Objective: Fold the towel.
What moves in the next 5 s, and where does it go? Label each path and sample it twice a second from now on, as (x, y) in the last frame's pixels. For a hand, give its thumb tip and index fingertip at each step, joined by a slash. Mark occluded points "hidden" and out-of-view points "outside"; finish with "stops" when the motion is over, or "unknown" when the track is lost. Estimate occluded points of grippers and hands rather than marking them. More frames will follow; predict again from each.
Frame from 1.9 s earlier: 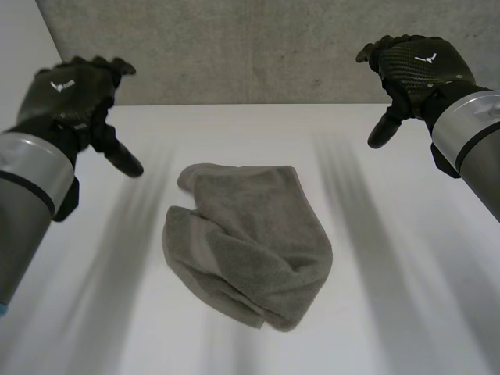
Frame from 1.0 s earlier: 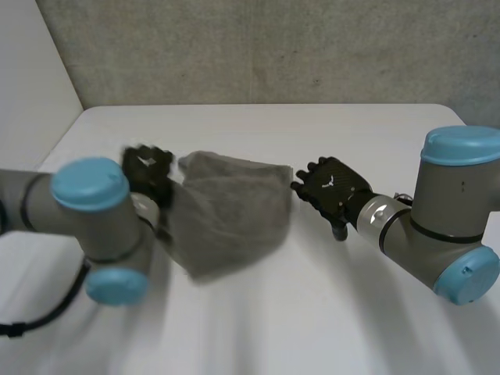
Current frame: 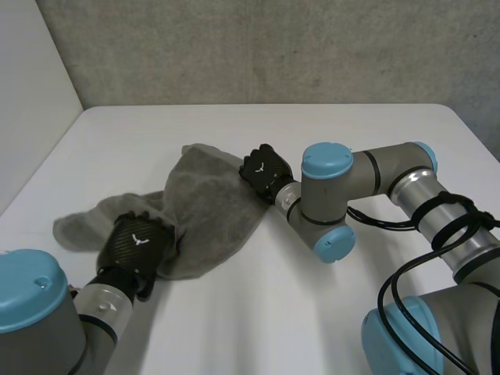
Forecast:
grey towel: (181, 216) (184, 207) (218, 209) (243, 211) (255, 206) (252, 210) (243, 183) (224, 111) (227, 164) (229, 208) (228, 213)
left hand: (144, 297)/(170, 227) (152, 283)/(170, 210) (165, 280)/(183, 210) (181, 264)/(197, 209) (181, 237)/(195, 198) (138, 213)/(149, 184) (116, 168)/(127, 149) (92, 105)/(104, 82) (109, 195)/(126, 165) (121, 269)/(141, 233) (110, 277)/(130, 240)
right hand: (259, 195)/(243, 173) (275, 160)/(261, 134) (333, 175)/(317, 155) (372, 194)/(355, 175) (386, 189)/(369, 167) (395, 185)/(371, 167) (360, 132)/(338, 115) (365, 98)/(341, 71) (367, 171)/(345, 146) (369, 232)/(347, 207) (364, 240)/(342, 215)

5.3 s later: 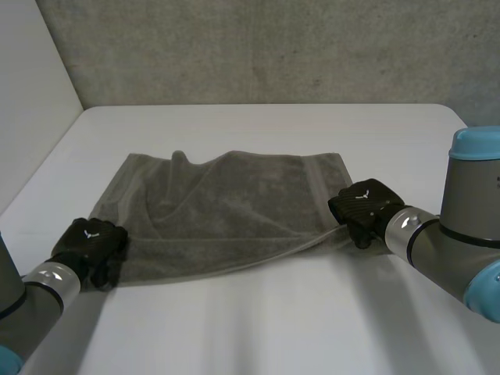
grey towel: (227, 216) (226, 214) (217, 218) (241, 238) (228, 229) (224, 227) (224, 227) (224, 227) (256, 227) (276, 229) (269, 236)
left hand: (103, 281)/(123, 245) (102, 281)/(122, 246) (61, 261)/(79, 222) (91, 232)/(109, 202) (114, 220)/(128, 182) (92, 200)/(107, 139) (92, 221)/(110, 149) (99, 235)/(114, 161) (101, 237)/(114, 163) (101, 237)/(113, 163) (104, 240)/(117, 164)
right hand: (362, 245)/(340, 220) (362, 245)/(341, 220) (403, 273)/(362, 241) (397, 220)/(360, 196) (369, 200)/(339, 167) (355, 174)/(325, 134) (367, 199)/(336, 154) (380, 256)/(348, 207) (437, 238)/(414, 198) (351, 203)/(328, 166) (298, 217)/(267, 171)

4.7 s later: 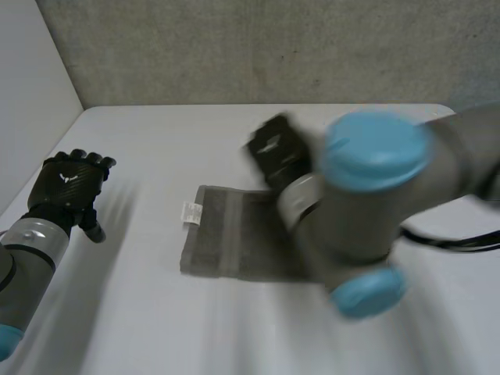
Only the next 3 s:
grey towel: (278, 231) (263, 239) (263, 239) (263, 239) (255, 243) (247, 247) (239, 251)
left hand: (100, 237)/(112, 162) (106, 241)/(121, 166) (159, 269)/(186, 191) (155, 258)/(180, 178) (173, 261)/(192, 184) (191, 264)/(204, 189) (209, 266)/(216, 195)
right hand: (275, 190)/(249, 152) (314, 236)/(280, 184) (362, 268)/(334, 229) (358, 281)/(326, 232) (335, 277)/(302, 223) (313, 272)/(278, 214) (291, 268)/(254, 205)

